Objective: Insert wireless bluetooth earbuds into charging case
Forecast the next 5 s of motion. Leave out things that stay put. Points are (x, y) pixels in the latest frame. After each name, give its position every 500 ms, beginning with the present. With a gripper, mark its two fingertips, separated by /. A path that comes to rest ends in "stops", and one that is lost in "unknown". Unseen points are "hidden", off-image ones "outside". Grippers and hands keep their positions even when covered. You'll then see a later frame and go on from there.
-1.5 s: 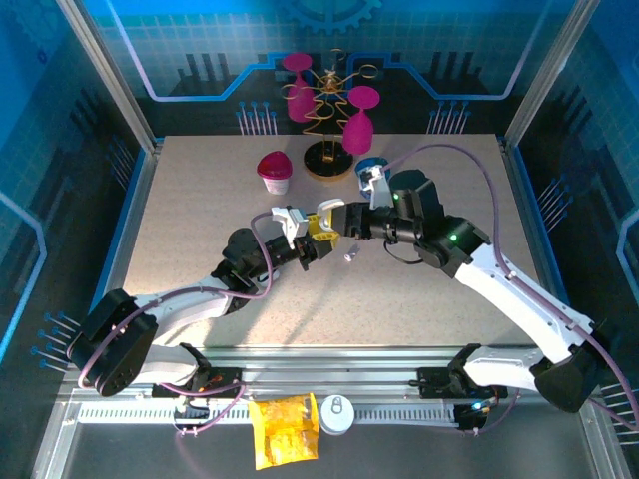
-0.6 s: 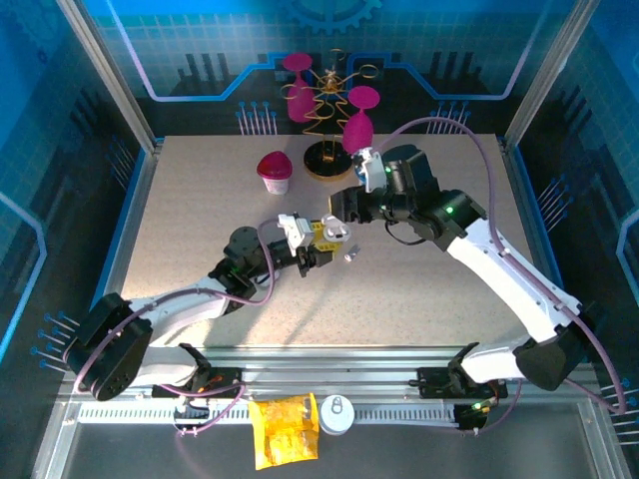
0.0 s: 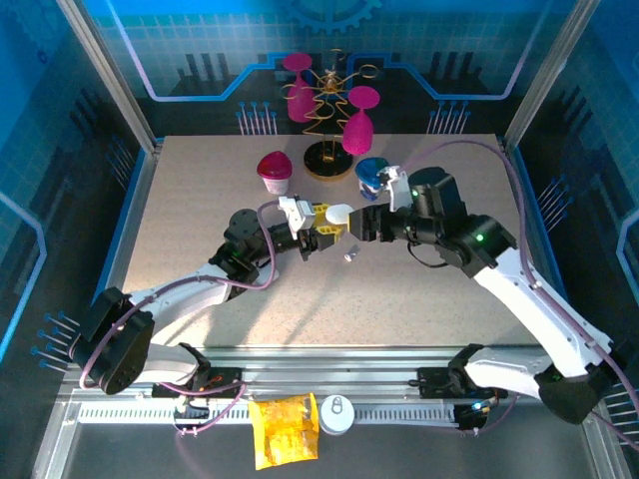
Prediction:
white earbud charging case: (339, 216) (340, 216) (340, 216) (344, 215) (361, 214) (382, 222) (393, 229) (394, 231) hidden hidden hidden
robot's left gripper: (337, 212)/(343, 225) (340, 209)/(345, 221) (338, 212)/(343, 224) (333, 210)/(342, 237) (314, 216)/(332, 252) (303, 235)/(323, 267) (301, 241)/(320, 273) (273, 236)/(302, 253) (244, 256)/(278, 260) (256, 268)/(285, 271) (269, 278)/(293, 283)
robot's right gripper: (352, 215)/(372, 213) (341, 210)/(349, 220) (342, 213)/(343, 217) (345, 217)/(346, 220) (365, 210)/(368, 213) (384, 228)/(389, 232) (391, 228)/(401, 235) (399, 214)/(421, 225) (347, 239)/(372, 235) stops

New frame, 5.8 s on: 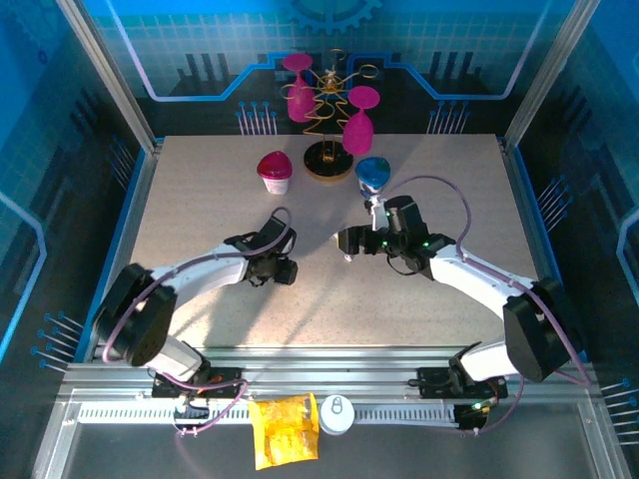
white rounded rectangular charging case: hidden (315, 249) (315, 249) (326, 244) (335, 236) (336, 229) (326, 241) stops
robot's left gripper: (277, 269)/(290, 274) (304, 251)/(313, 262) (314, 247)/(321, 261) (311, 238)/(327, 269) (312, 230)/(329, 261) (324, 231)/(329, 259) (326, 235)/(327, 254) (326, 235)/(327, 254) (326, 239)/(326, 247) stops
robot's right gripper: (343, 234)/(366, 233) (334, 231)/(351, 235) (319, 247)/(331, 249) (326, 247)/(329, 247) (350, 224)/(352, 223) (345, 226)/(345, 224) (336, 238)/(336, 235) (333, 236)/(332, 233) (332, 237)/(331, 233) (331, 235)/(333, 221) (331, 227)/(339, 211)

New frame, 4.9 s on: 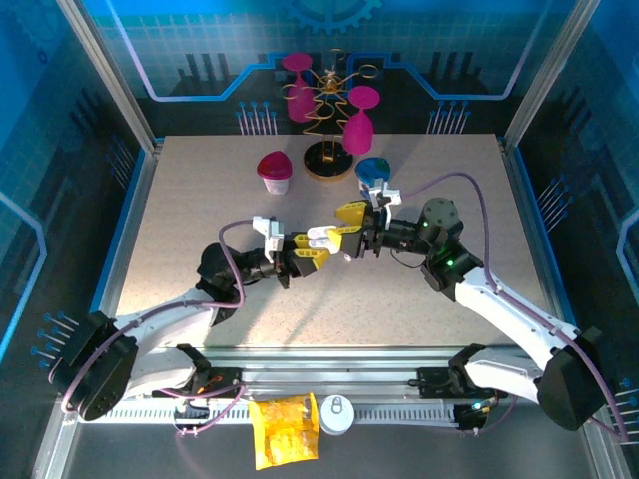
white rounded rectangular charging case: (323, 239) (317, 241) (313, 246) (313, 250) stops
robot's left gripper: (327, 243)/(327, 251) (320, 244)/(321, 252) (313, 249)/(315, 257) (314, 253)/(316, 261) stops
robot's right gripper: (331, 226)/(338, 212) (340, 229)/(350, 208) (355, 223)/(375, 220) (341, 242)/(359, 237) (340, 254)/(356, 248) (343, 267)/(358, 262) (345, 249)/(363, 247) (348, 258)/(361, 257) (347, 260)/(356, 259) (348, 259)/(355, 258) (358, 230)/(365, 229)

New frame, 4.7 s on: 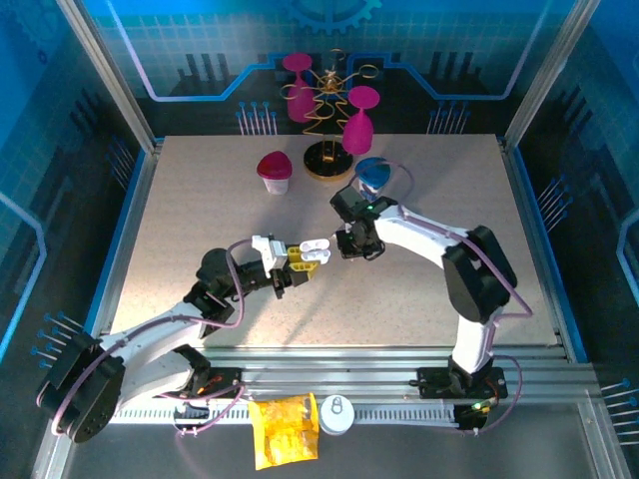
white rounded rectangular charging case: (316, 251) (318, 249) (321, 245) (321, 242) (321, 238) stops
white wireless earbud: (351, 257) hidden hidden hidden hidden hidden hidden (326, 236) stops
robot's left gripper: (316, 254)/(318, 262) (318, 252)/(321, 260) (321, 249)/(324, 255) (321, 246)/(324, 252) (322, 240)/(325, 246) stops
robot's right gripper: (351, 251)/(358, 250) (361, 220)/(368, 218) (354, 215)/(361, 212) (345, 219)/(351, 216) (328, 229)/(334, 225) (330, 228)/(337, 224) (328, 230)/(337, 224) (325, 229)/(344, 218) (339, 220)/(350, 216) (336, 227)/(344, 224) (332, 230)/(344, 225)

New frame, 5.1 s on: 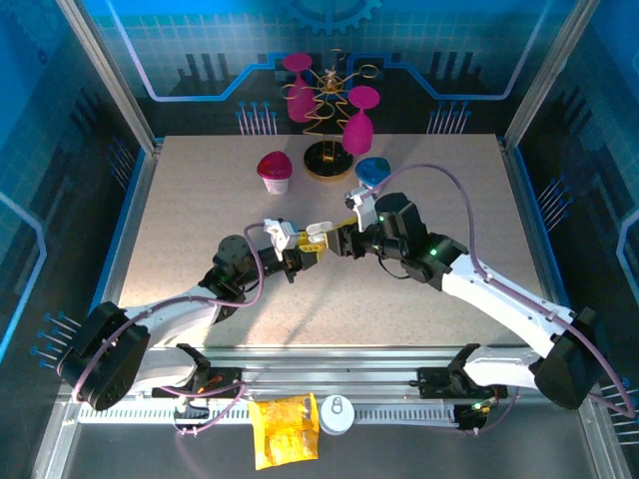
robot's left gripper: (321, 238)/(325, 244) (321, 237)/(325, 243) (321, 236)/(325, 243) (318, 240)/(321, 246) (313, 244)/(316, 251) (312, 246)/(316, 253) (312, 247)/(316, 254) (312, 246)/(315, 253) (313, 247)/(317, 254) stops
robot's right gripper: (330, 230)/(342, 225) (335, 221)/(353, 215) (335, 223)/(353, 217) (352, 222)/(370, 222) (346, 233)/(358, 234) (338, 232)/(347, 234) (339, 232)/(345, 233) (341, 233)/(345, 233) (360, 214)/(364, 213) (346, 224)/(349, 221) (320, 239)/(323, 235)

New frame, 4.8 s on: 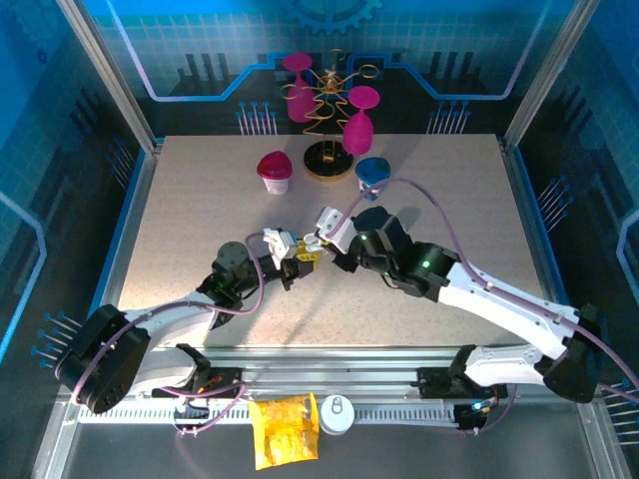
white wireless earbud: (323, 246) hidden hidden hidden hidden (323, 242) (328, 236) (332, 237) hidden (330, 237) (330, 237)
robot's right gripper: (328, 233)/(331, 230) (318, 239)/(320, 235) (316, 242)/(319, 237) (311, 246)/(315, 239) (312, 246)/(320, 233) (327, 235)/(347, 214) (335, 235)/(363, 213) (329, 239)/(356, 219) (327, 231)/(352, 217) (326, 237)/(346, 220) (329, 237)/(351, 225)

